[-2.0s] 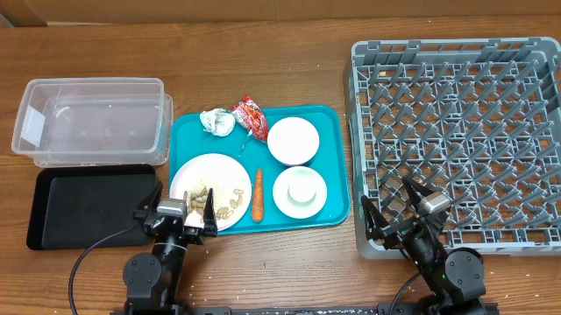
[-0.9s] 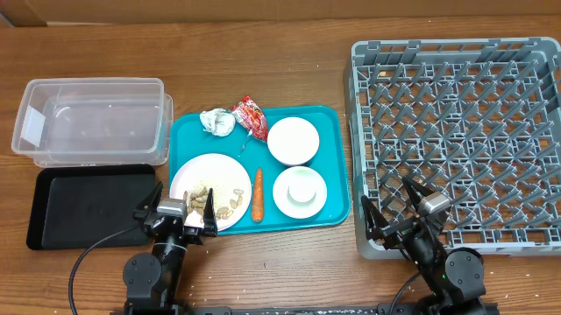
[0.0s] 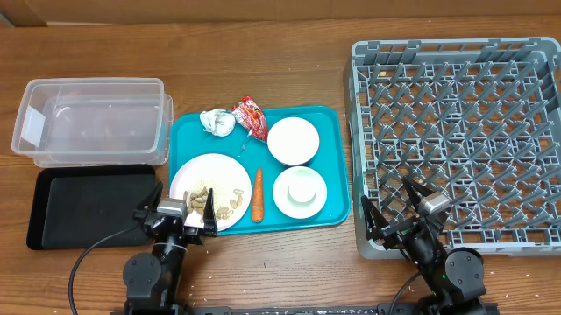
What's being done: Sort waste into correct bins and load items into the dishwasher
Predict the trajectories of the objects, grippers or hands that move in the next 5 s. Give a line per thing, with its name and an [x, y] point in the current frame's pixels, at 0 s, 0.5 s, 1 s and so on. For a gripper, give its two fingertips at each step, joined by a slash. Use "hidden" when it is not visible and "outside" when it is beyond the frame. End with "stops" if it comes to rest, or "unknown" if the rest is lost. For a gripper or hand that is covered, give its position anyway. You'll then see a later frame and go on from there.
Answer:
small white cup: [302, 190] [302, 190] [302, 190] [302, 190] hidden hidden hidden [390, 138] hidden hidden hidden
robot's left gripper: [163, 183]/[210, 190] [163, 183]/[210, 190] [185, 181]/[228, 196] [154, 187]/[206, 191] [162, 167]/[211, 164] [160, 167]/[209, 163] [160, 167]/[209, 164] [160, 167]/[209, 164] [161, 168]/[210, 165] [164, 171]/[212, 168] [165, 171]/[213, 169]
robot's right gripper: [362, 195]/[400, 176] [362, 195]/[400, 176] [364, 200]/[399, 181] [370, 180]/[412, 174] [296, 190]/[337, 181] [287, 196]/[320, 190] [297, 180]/[323, 177] [374, 140]/[405, 146] [377, 158]/[410, 165] [356, 150]/[388, 152] [302, 186]/[327, 181]

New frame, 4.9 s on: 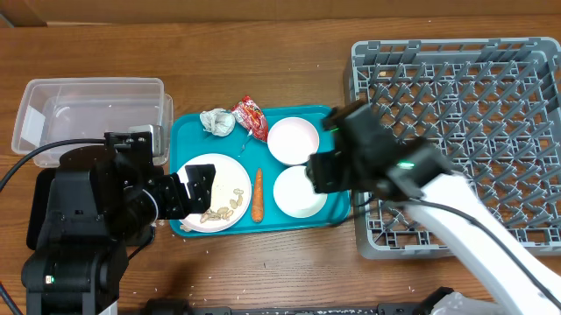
white bowl: [300, 192] [300, 192] [297, 192] [293, 187] [332, 147] [458, 111] hidden hidden [502, 98] [498, 92] [487, 93]
robot's right gripper: [307, 178]/[332, 172] [305, 189]/[330, 184] [319, 190]/[325, 189] [319, 178]/[319, 178] [356, 148]/[356, 148] [490, 143]/[490, 143] [489, 132]/[489, 132] [507, 145]/[507, 145] [505, 105]/[505, 105] [505, 96]/[505, 96] [498, 103]/[498, 103]

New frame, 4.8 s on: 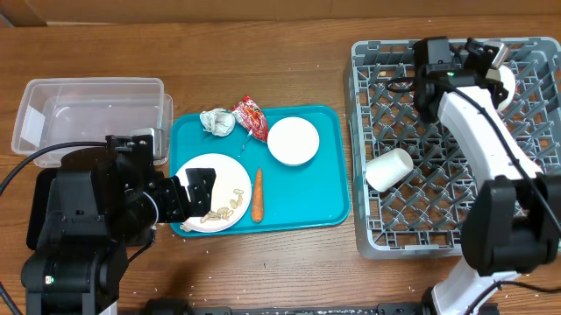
white bowl: [496, 88] [470, 103] [444, 118] [438, 121] stops
pale pink bowl: [293, 141] [293, 141] [293, 141] [291, 144] [293, 142] [341, 106] hidden hidden hidden hidden [545, 92]
robot's right gripper: [500, 100]/[501, 100] [470, 101]/[477, 101] [387, 112]/[417, 110] [298, 146]/[319, 147] [317, 159]/[317, 159] [371, 108]/[372, 108] [529, 136]/[529, 136] [526, 137]/[526, 137] [529, 136]/[529, 136] [536, 147]/[536, 147] [551, 129]/[551, 129]

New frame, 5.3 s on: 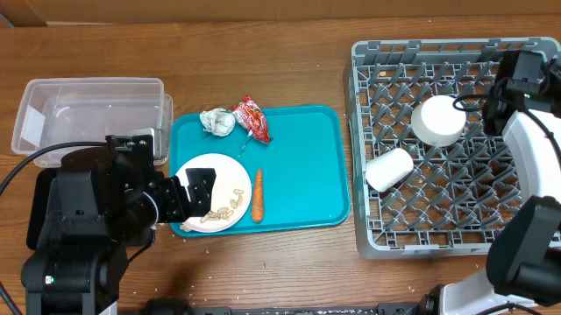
pale pink bowl: hidden [556, 94] [535, 94] [528, 104] [526, 111] [525, 115] [528, 108] [542, 104] [547, 93] [542, 99] [534, 101]
robot's right gripper: outside [559, 118]/outside [537, 103]/[541, 102] [505, 95]/[521, 92] [476, 85]/[512, 92] [541, 116]/[556, 141] [532, 135]/[532, 135] outside [554, 100]/[554, 100] [550, 105]/[550, 105] [538, 107]/[539, 107]

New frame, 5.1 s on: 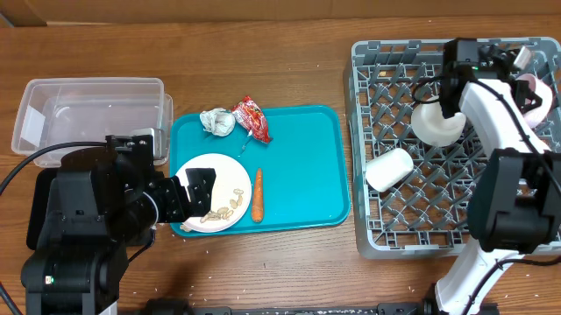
pale pink bowl: [532, 101] [524, 100] [502, 96] [479, 89] stops
robot's left gripper: [165, 176]/[213, 173] [165, 176]/[213, 173] [165, 176]/[213, 173] [165, 176]/[213, 173] [165, 176]/[213, 173] [165, 176]/[213, 173] [165, 176]/[213, 173] [165, 176]/[213, 173] [167, 178]/[212, 169] [197, 185]/[241, 178] [256, 195]/[284, 196]
robot's right gripper: [534, 107]/[534, 107] [524, 103]/[526, 103] [491, 98]/[498, 96] [464, 118]/[483, 113] [417, 91]/[439, 94] [308, 144]/[324, 140] [266, 204]/[280, 202] [258, 208]/[274, 206] [286, 163]/[306, 163] [350, 147]/[383, 150] [373, 125]/[416, 140]

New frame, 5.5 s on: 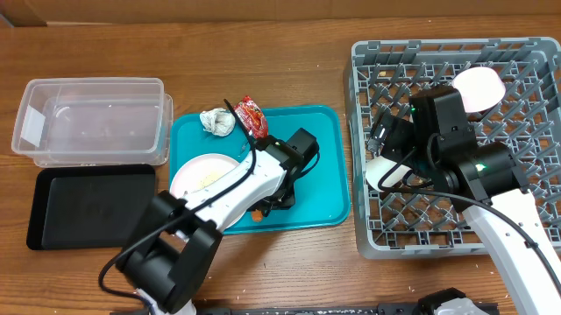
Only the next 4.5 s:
orange carrot: [258, 196] [263, 195] [230, 181] [148, 189] [110, 205] [112, 212] [114, 219] stops
white plate with peanuts: [211, 192] [211, 190] [210, 190] [210, 190] [210, 190] [210, 190] [210, 190] [210, 188] [205, 185] [201, 182]
robot's left gripper: [253, 203]/[272, 202] [262, 198]/[270, 199] [248, 184]/[254, 183] [136, 185]/[141, 180] [96, 217]/[109, 196] [162, 164]/[191, 152] [240, 178]/[257, 180] [248, 186]/[248, 186] [248, 178]/[248, 178] [237, 181]/[237, 181]

